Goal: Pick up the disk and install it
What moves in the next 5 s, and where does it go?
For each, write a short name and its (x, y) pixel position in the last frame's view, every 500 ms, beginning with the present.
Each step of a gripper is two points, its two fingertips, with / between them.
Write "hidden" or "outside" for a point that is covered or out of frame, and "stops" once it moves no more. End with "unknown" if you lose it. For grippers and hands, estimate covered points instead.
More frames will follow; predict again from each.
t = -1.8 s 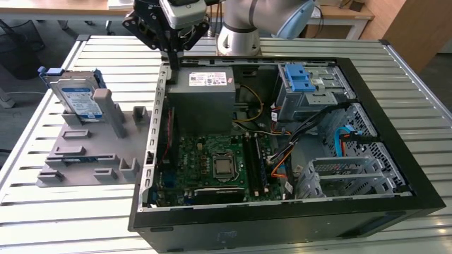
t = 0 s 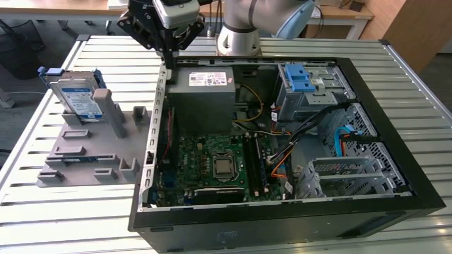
gripper: (172, 66)/(172, 66) (172, 65)/(171, 65) (171, 65)/(170, 64) (170, 64)/(169, 64) (169, 64)/(168, 64) (168, 64)/(168, 64) (168, 64)/(167, 64) (167, 64)/(167, 64) (166, 64)/(165, 64) stops

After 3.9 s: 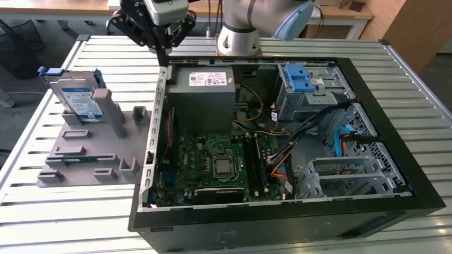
gripper: (166, 64)/(166, 64) (164, 63)/(164, 63) (162, 63)/(162, 63) (161, 63)/(160, 63) (159, 63)/(159, 63) (158, 64)/(158, 63) (157, 64)/(157, 64) stops

